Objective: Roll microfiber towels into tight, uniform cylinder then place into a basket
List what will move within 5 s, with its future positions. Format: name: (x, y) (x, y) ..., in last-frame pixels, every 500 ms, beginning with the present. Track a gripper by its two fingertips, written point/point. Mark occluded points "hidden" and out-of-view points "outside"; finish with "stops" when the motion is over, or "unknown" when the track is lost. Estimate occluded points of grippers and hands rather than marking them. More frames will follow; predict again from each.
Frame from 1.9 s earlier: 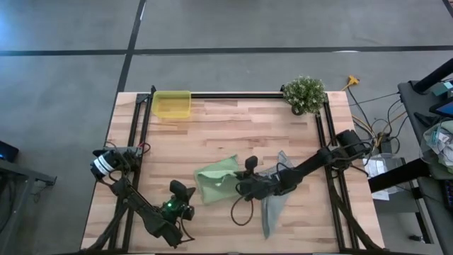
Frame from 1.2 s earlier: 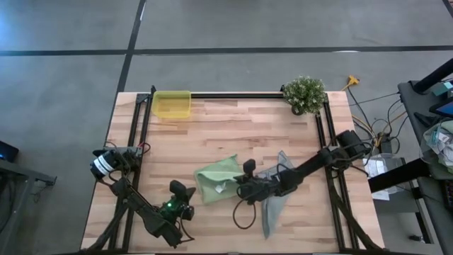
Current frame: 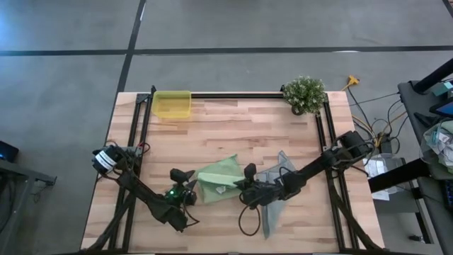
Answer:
robot's left gripper: (194, 172)/(195, 181) (198, 174)/(199, 182) (199, 174)/(200, 180) (200, 176)/(200, 178) (201, 177)/(201, 177) (200, 180)/(200, 180) (197, 178)/(197, 178) (198, 184)/(198, 184) (200, 189)/(200, 189) (204, 197)/(204, 197) (208, 201)/(208, 201)
robot's right gripper: (233, 183)/(233, 183) (233, 184)/(233, 184) (233, 185)/(233, 185) (234, 184)/(234, 184) (233, 176)/(233, 175) (233, 170)/(233, 170) (230, 167)/(230, 167) (234, 174)/(234, 174) (238, 176)/(238, 176) (240, 181)/(240, 181) (241, 181)/(241, 180)

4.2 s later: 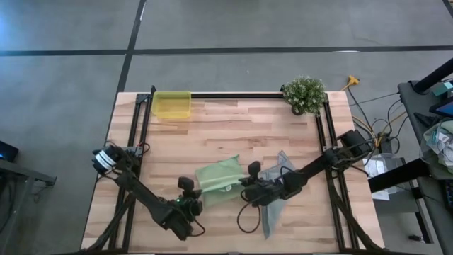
robot's left gripper: (200, 192)/(200, 192) (207, 200)/(207, 200) (209, 203)/(209, 203) (209, 204)/(209, 204) (208, 204)/(207, 206) (207, 203)/(207, 206) (205, 204)/(205, 208) (206, 205)/(205, 208) (206, 205)/(205, 208) (205, 205)/(204, 208) (197, 209)/(196, 213)
robot's right gripper: (239, 179)/(239, 179) (240, 181)/(240, 181) (243, 180)/(243, 180) (245, 183)/(245, 183) (245, 184)/(244, 181) (252, 188)/(248, 181) (253, 198)/(249, 190) (248, 199)/(244, 191) (245, 196)/(241, 188) (244, 196)/(242, 193) (244, 200)/(244, 199)

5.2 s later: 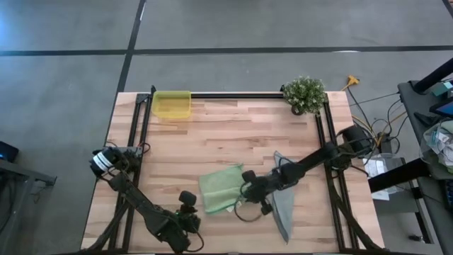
green microfiber towel: (224, 189) (224, 191) (224, 193) (223, 193) (223, 193) (223, 193) (224, 193) (225, 193) (227, 195) (229, 197) (232, 200)
robot's left gripper: (197, 210)/(196, 214) (202, 211)/(201, 214) (205, 205)/(203, 214) (217, 206)/(215, 219) (214, 204)/(213, 217) (213, 204)/(213, 213) (213, 209)/(213, 210) (214, 208)/(214, 209) (214, 210)/(214, 210) (215, 213)/(215, 213) (218, 213)/(218, 213)
robot's right gripper: (244, 200)/(244, 200) (241, 201)/(241, 201) (242, 204)/(242, 203) (240, 204)/(240, 203) (239, 204)/(239, 204) (239, 204)/(239, 204) (241, 204)/(240, 203) (246, 209)/(245, 207) (248, 207)/(243, 199) (252, 210)/(247, 203) (250, 215)/(246, 207)

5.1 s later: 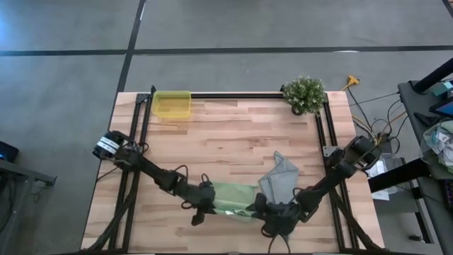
green microfiber towel: (232, 200) (231, 202) (229, 204) stops
robot's left gripper: (217, 213)/(217, 213) (216, 211)/(216, 211) (215, 212)/(215, 212) (209, 216)/(209, 216) (207, 218)/(207, 218) (208, 215)/(208, 215) stops
robot's right gripper: (251, 215)/(246, 209) (251, 215)/(246, 221) (245, 211)/(240, 219) (250, 209)/(245, 217) (246, 212)/(240, 219) (242, 219)/(237, 226) (241, 221)/(236, 228) (240, 225)/(236, 234) (237, 222)/(233, 229) (236, 222)/(235, 223) (239, 220)/(239, 220)

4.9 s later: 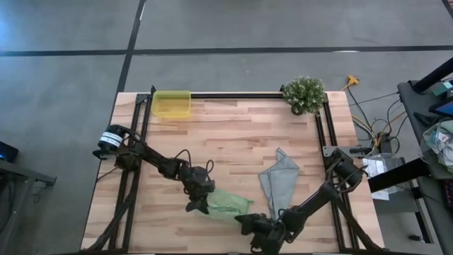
robot's left gripper: (208, 213)/(208, 214) (210, 210)/(210, 211) (209, 202)/(209, 203) (207, 204)/(207, 205) (208, 200)/(207, 201) (207, 201)/(207, 202) (205, 201)/(205, 202) (207, 189)/(205, 199) (205, 196)/(204, 203) (208, 208)/(206, 215) (208, 210)/(206, 216)

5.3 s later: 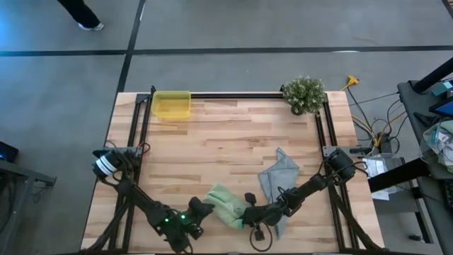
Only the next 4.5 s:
robot's left gripper: (215, 205)/(214, 209) (221, 198)/(219, 203) (218, 196)/(216, 202) (221, 195)/(220, 196) (213, 201)/(213, 201) (208, 208)/(208, 208) (207, 211)/(207, 211) stops
robot's right gripper: (240, 225)/(240, 224) (240, 226)/(240, 226) (241, 228)/(241, 227) (241, 228)/(241, 227) (241, 228)/(241, 228) (242, 222)/(242, 221) (244, 224)/(242, 217) (257, 216)/(255, 210) (261, 214)/(259, 209) (259, 213)/(257, 211)

